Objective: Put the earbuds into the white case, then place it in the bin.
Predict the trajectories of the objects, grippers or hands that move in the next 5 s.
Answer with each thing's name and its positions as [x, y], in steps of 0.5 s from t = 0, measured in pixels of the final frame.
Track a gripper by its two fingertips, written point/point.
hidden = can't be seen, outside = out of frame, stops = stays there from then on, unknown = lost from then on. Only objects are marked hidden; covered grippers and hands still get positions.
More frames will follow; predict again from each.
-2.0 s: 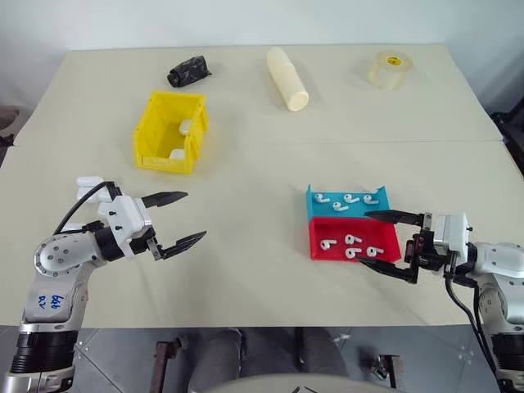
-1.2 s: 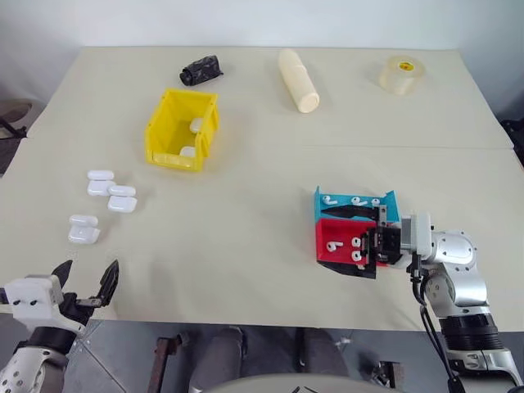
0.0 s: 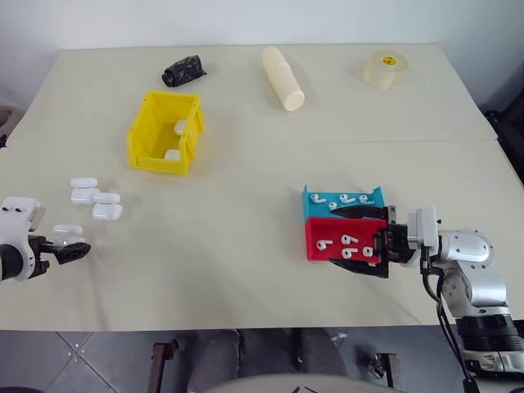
white earbud case: [68, 237] [70, 236] [83, 242] [176, 216] [265, 233] [294, 243] [296, 244] [299, 245] [300, 244] [301, 243] [300, 238]
white earbud: [370, 251] [372, 252] [370, 251] [377, 253] [376, 252] [378, 253] [380, 254] [381, 255] [381, 255] [378, 253] [362, 238]
white earbud: [366, 200] [368, 201] [365, 200] [373, 202] [372, 201] [374, 202] [377, 203] [377, 203] [377, 202] [374, 202] hidden
left gripper: [69, 239]/[91, 246] [74, 237]/[96, 243] [82, 245]/[103, 253] [169, 206]/[193, 234] [264, 214]/[278, 256] [295, 223]/[305, 266] [297, 225]/[307, 267] [299, 226]/[309, 267] [301, 225]/[311, 266] [302, 224]/[312, 265] [300, 220]/[310, 260]
right gripper: [330, 211]/[328, 260] [332, 214]/[327, 262] [334, 216]/[330, 262] [366, 214]/[356, 256] [424, 235]/[403, 275] [445, 245]/[420, 289] [407, 247]/[390, 274] [388, 251]/[378, 268] [383, 251]/[379, 263] [380, 251]/[378, 259] [362, 233]/[360, 243]

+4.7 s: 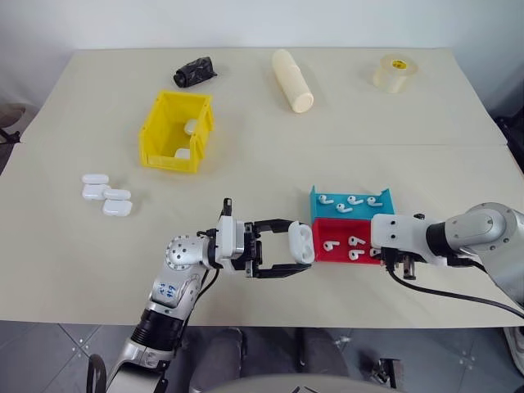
white earbud case: [301, 242] [298, 235] [295, 227] [295, 219] [296, 217] [296, 218] [298, 222] [293, 225] [284, 229] [275, 232] [281, 229]
white earbud: [377, 253] [352, 227] [327, 202] [310, 198] [305, 199] [303, 200] [303, 204] [297, 210] [287, 216] [278, 223] [284, 220]
left gripper: [302, 224]/[312, 264] [299, 217]/[309, 257] [296, 209]/[306, 250] [295, 203]/[308, 244] [296, 202]/[308, 243] [296, 204]/[308, 244] [298, 207]/[309, 247] [293, 210]/[305, 251] [284, 213]/[296, 253] [274, 216]/[287, 255] [280, 214]/[293, 252]
right gripper: [378, 251]/[377, 258] [352, 222]/[348, 233] [325, 193]/[320, 207] [309, 189]/[303, 204] [305, 189]/[298, 204] [302, 191]/[296, 205] [301, 195]/[296, 209] [323, 200]/[317, 220] [360, 204]/[350, 235] [397, 208]/[384, 250] [399, 208]/[387, 239]

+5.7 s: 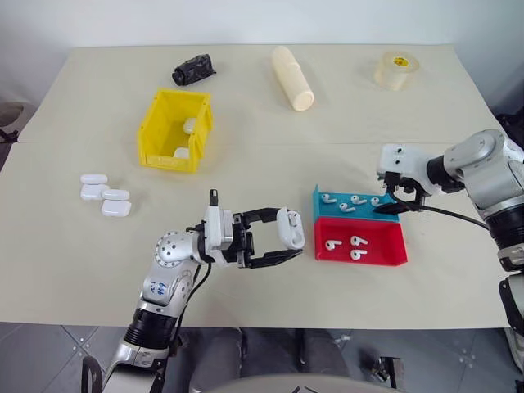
white earbud case: [291, 228] [291, 228] [291, 227] [292, 226] [289, 216] [291, 203] [291, 201] [291, 203] [270, 212] [260, 213] [247, 208]
white earbud: [293, 219] [293, 218] [294, 217] [294, 216] [292, 207] [294, 194] [295, 192] [295, 194] [274, 205] hidden hidden
white earbud: [377, 202] [376, 201] [374, 200] [366, 197] [336, 187] [317, 190] [302, 201] [299, 208] [278, 218] hidden hidden
left gripper: [289, 212]/[302, 251] [290, 211]/[303, 250] [290, 210]/[303, 248] [291, 210]/[304, 247] [288, 199]/[302, 237] [289, 189]/[303, 225] [289, 188]/[304, 222] [289, 189]/[304, 224] [271, 199]/[278, 230] [261, 200]/[268, 229] [244, 195]/[258, 224]
right gripper: [382, 194]/[373, 210] [380, 194]/[372, 209] [375, 194]/[370, 206] [366, 192]/[362, 202] [335, 181]/[330, 194] [317, 184]/[310, 196] [302, 195]/[296, 207] [296, 199]/[292, 225] [309, 210]/[307, 223] [309, 207]/[307, 217] [319, 199]/[313, 218]

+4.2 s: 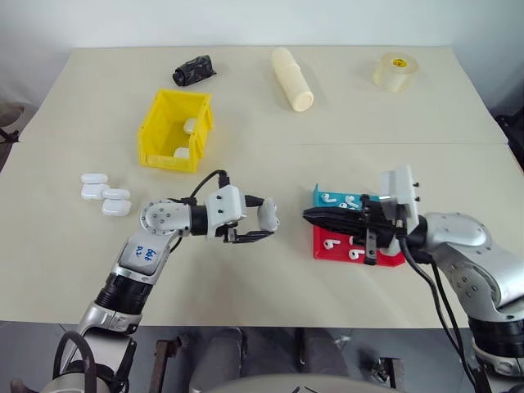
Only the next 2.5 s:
white earbud case: [268, 215] [255, 211] [242, 206] [178, 159] [161, 128] [166, 128]
left gripper: [271, 202]/[274, 233] [254, 198]/[264, 227] [238, 193]/[253, 222] [168, 153]/[194, 167] [146, 122]/[178, 128] [156, 151]/[185, 173]
right gripper: [304, 212]/[303, 216] [313, 204]/[309, 217] [322, 196]/[316, 218] [341, 187]/[325, 223] [350, 185]/[328, 220] [352, 190]/[334, 228]

